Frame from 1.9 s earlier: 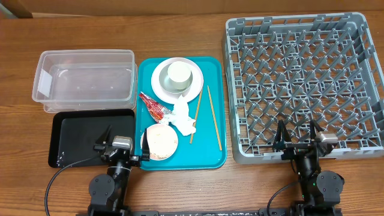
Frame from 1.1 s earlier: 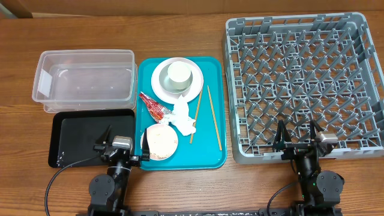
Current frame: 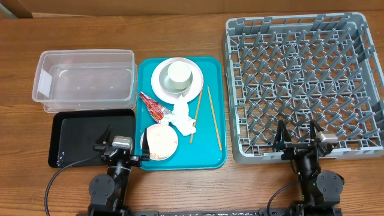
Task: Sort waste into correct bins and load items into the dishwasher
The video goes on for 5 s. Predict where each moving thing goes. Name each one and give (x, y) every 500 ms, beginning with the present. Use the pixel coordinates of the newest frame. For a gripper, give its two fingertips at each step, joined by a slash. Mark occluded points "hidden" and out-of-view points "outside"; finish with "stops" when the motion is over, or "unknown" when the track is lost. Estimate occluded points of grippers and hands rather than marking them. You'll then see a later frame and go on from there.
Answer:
robot's left gripper: (113, 125)/(145, 130) (113, 125)/(145, 130) (113, 125)/(145, 130) (113, 125)/(145, 130) (109, 124)/(145, 132) (106, 108)/(145, 115) (154, 106)/(157, 106) (183, 113)/(188, 113) (177, 119)/(202, 122) (168, 120)/(193, 121) (169, 119)/(194, 119)

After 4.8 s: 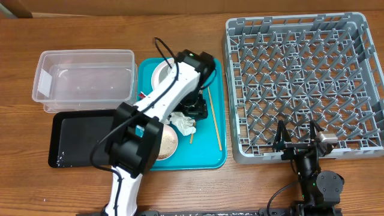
crumpled white napkin: (181, 117) (179, 119) (178, 121) (177, 109) (156, 91) (114, 86) (104, 87) (108, 87) stops
robot's left gripper: (169, 120)/(195, 120) (169, 117)/(194, 117) (179, 124)/(179, 124) (187, 113)/(188, 113) (157, 86)/(157, 86) (112, 82)/(113, 82) (101, 83)/(101, 83) (97, 90)/(117, 76) (141, 87)/(164, 81) (172, 108)/(186, 108) (167, 113)/(181, 114)

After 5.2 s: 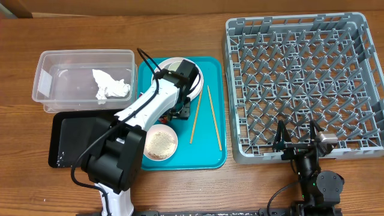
red wrapper: (157, 108) (157, 108) (159, 110) hidden hidden hidden hidden hidden hidden (88, 94) (86, 94)
robot's left gripper: (165, 115)/(179, 116) (165, 115)/(180, 115) (172, 117)/(172, 117) (177, 100)/(178, 100) (156, 70)/(156, 70) (107, 65)/(107, 65) (95, 78)/(95, 78) (105, 87)/(105, 87) (105, 91)/(112, 89) (100, 91)/(128, 83) (99, 88)/(123, 79)

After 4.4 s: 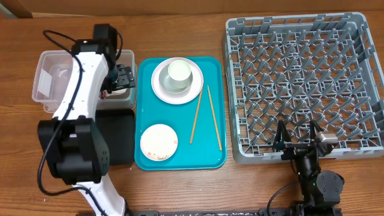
robot's left gripper: (100, 93)/(127, 86) (89, 87)/(118, 75) (150, 95)/(150, 95) (190, 120)/(194, 122) (193, 123)/(193, 123) (181, 137)/(183, 137) (178, 133)/(182, 133) (174, 140)/(178, 140) (172, 142)/(178, 142) (177, 144)/(182, 144) (178, 145)/(184, 145)

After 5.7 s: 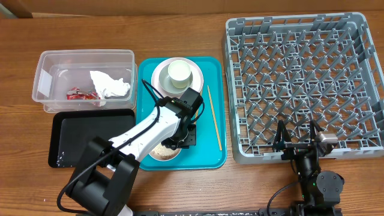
small pink bowl: (163, 142) (162, 143) (161, 140) (151, 132) (135, 125) (109, 121) (91, 119) (88, 116) (88, 116) (87, 113) (83, 106)
rice leftovers: (164, 144) (163, 145) (162, 143) (152, 133) (135, 126) (109, 125) (91, 139) (90, 143) stops
robot's left gripper: (181, 146)/(183, 146) (181, 145)/(181, 145) (180, 144)/(180, 144) (172, 135)/(172, 135) (145, 115)/(145, 115) (115, 112)/(115, 112) (89, 111)/(89, 111) (89, 109)/(89, 109) (89, 108)/(89, 108) (88, 106)/(88, 106) (84, 101)/(84, 101)

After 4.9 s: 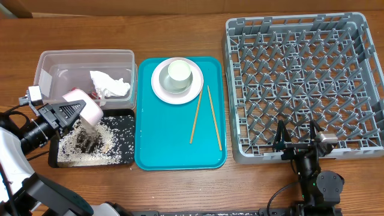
small pink bowl: (83, 107) (83, 105) (84, 105) (84, 107) (87, 109) (89, 109) (98, 118) (131, 113) (160, 116) (168, 122) (166, 122)
robot's left gripper: (84, 102)/(84, 102) (84, 101)/(84, 101) (84, 100)/(84, 100) (82, 98)/(82, 98) (88, 105)/(88, 105) (88, 103)/(88, 103) (97, 111)/(97, 111) (137, 107)/(137, 107) (179, 113)/(179, 113) (187, 122)/(187, 122) (184, 125)/(184, 125)

